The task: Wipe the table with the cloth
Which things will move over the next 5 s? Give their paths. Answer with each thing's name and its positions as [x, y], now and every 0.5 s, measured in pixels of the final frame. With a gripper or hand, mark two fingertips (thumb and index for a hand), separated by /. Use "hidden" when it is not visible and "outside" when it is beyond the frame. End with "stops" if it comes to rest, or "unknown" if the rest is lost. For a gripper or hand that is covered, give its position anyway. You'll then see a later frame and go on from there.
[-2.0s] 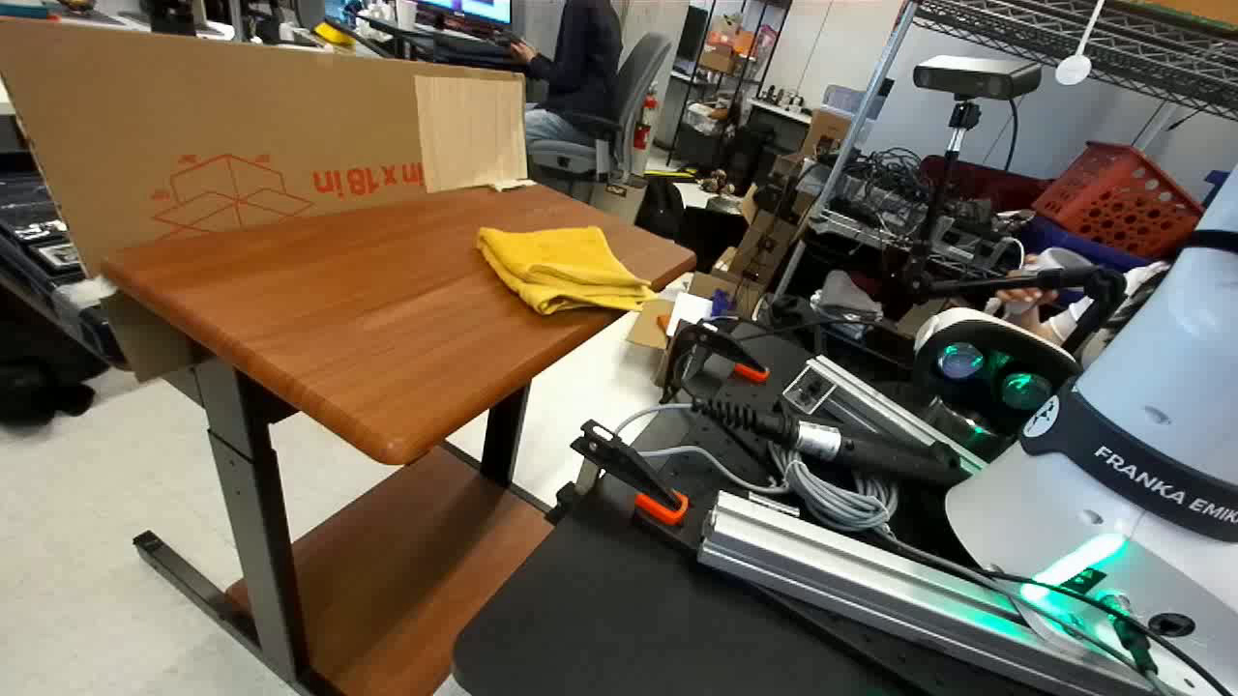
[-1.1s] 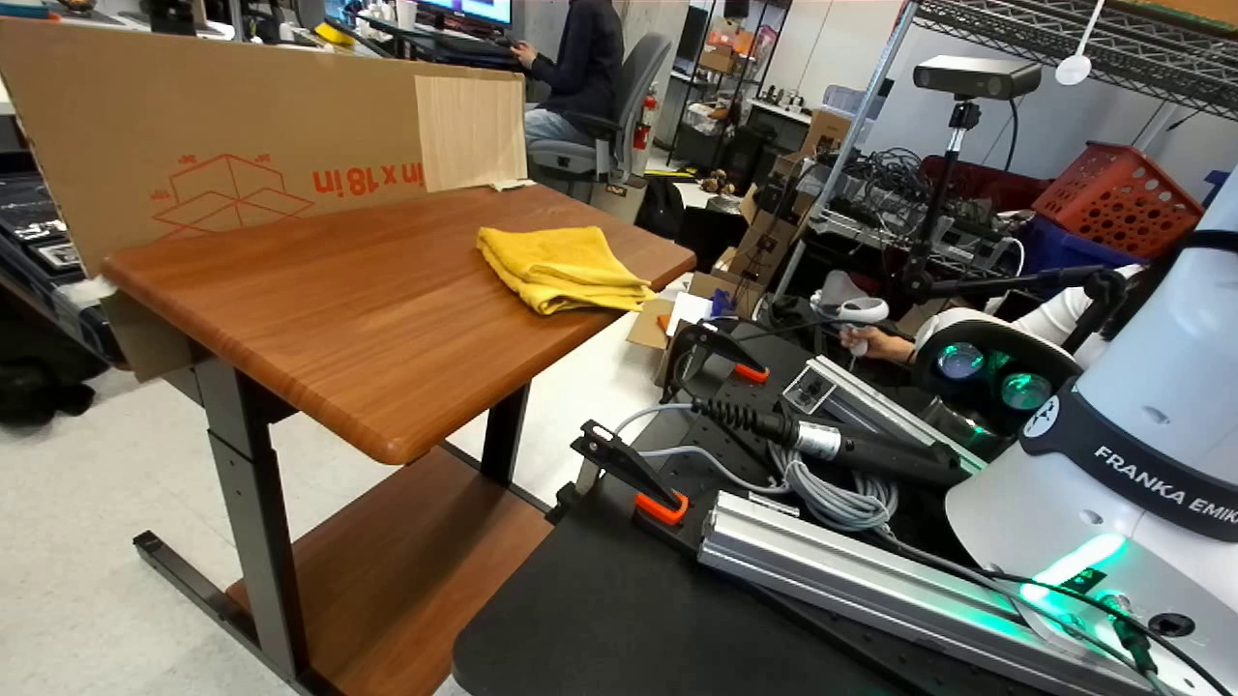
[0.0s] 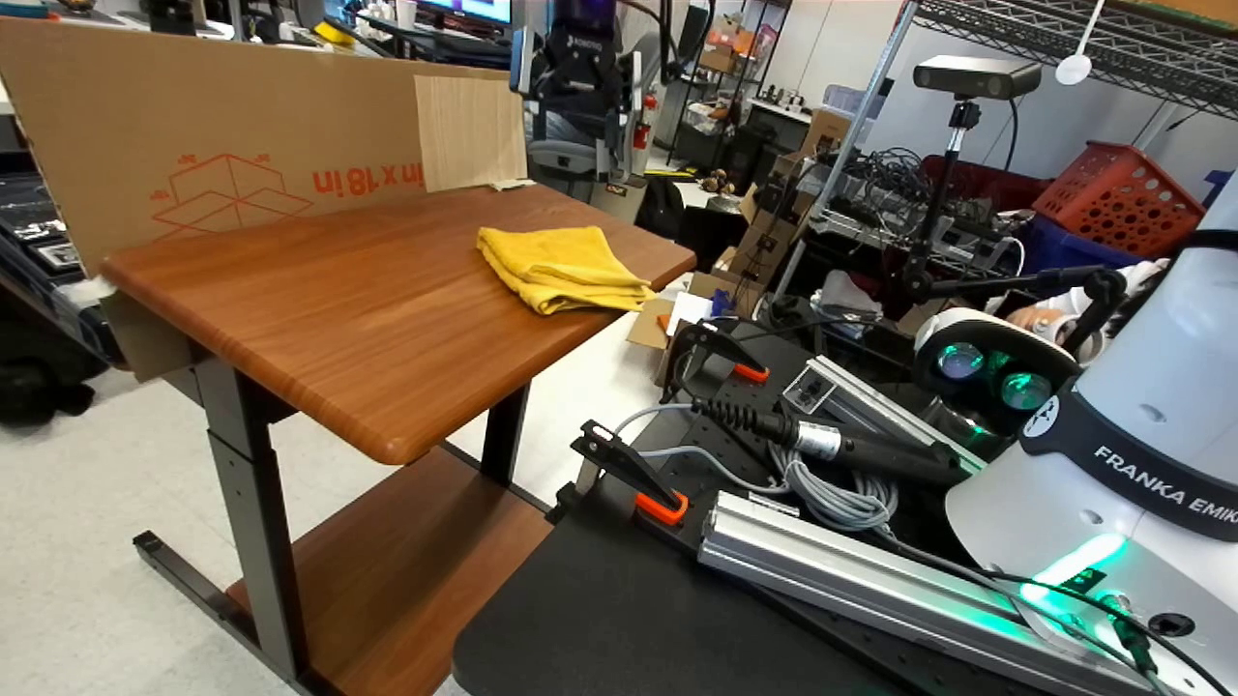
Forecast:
yellow cloth: [561, 269] [561, 269] [552, 272] [529, 262] [518, 255] [515, 254] [515, 252] [544, 239] [585, 220] [559, 219] [533, 219]
human hand: [1037, 313]/[1019, 321] outside outside outside outside outside outside outside outside outside [869, 333]/[851, 342]
gripper: [611, 146]/[546, 139] [654, 252]/[593, 272] [636, 288]/[578, 302] [596, 273]/[538, 275] [590, 269]/[532, 270] [575, 232]/[513, 228] [566, 268]/[504, 268] [589, 247]/[531, 242] [640, 233]/[589, 222] [628, 231]/[575, 221] [567, 235]/[506, 229]

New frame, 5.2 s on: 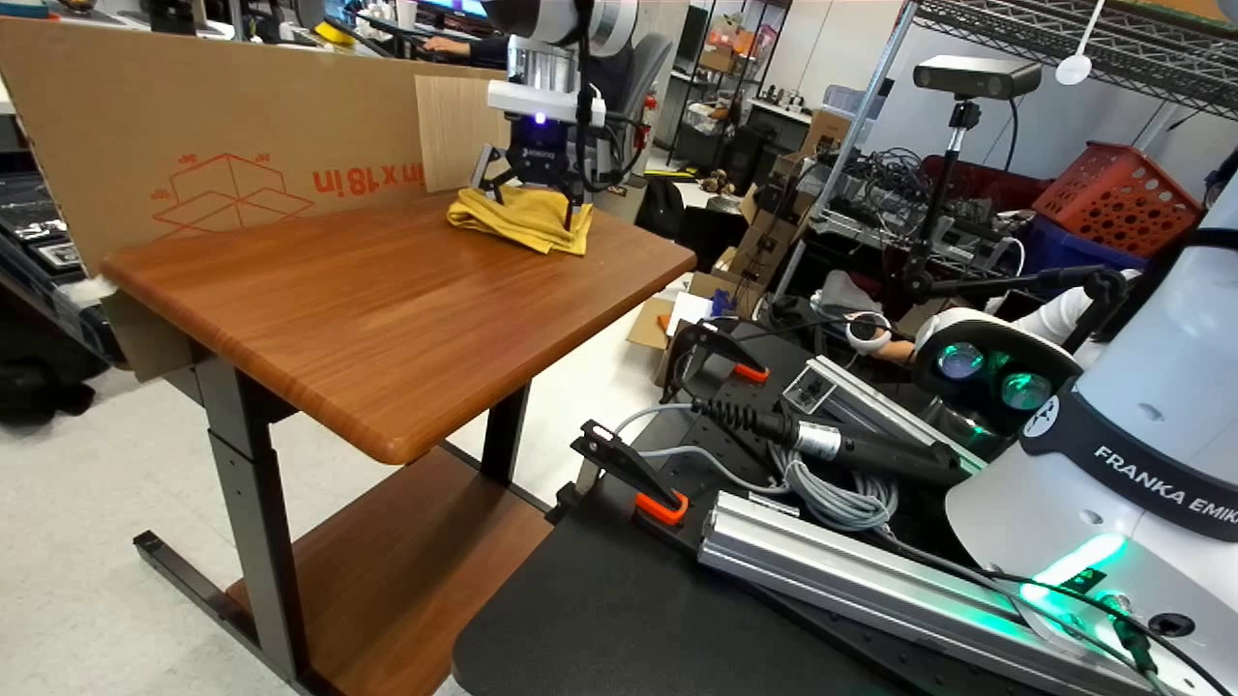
yellow cloth: [522, 218] [574, 222] [601, 233] [561, 260] [489, 267] [457, 264] [466, 277] [475, 291] [476, 289] [472, 278] [470, 271]
human hand: [869, 333]/[851, 342] outside outside outside [861, 329]/[842, 338] [836, 323]/[816, 331] outside outside outside outside [992, 211]/[971, 217]
gripper: [564, 232]/[503, 226] [613, 225]/[560, 219] [650, 246]/[596, 255] [616, 268]/[561, 289] [542, 269]/[471, 280] [499, 236]/[421, 236] [494, 271]/[413, 278] [513, 303]/[435, 318] [535, 336]/[457, 360] [517, 294]/[441, 306] [542, 203]/[469, 199]

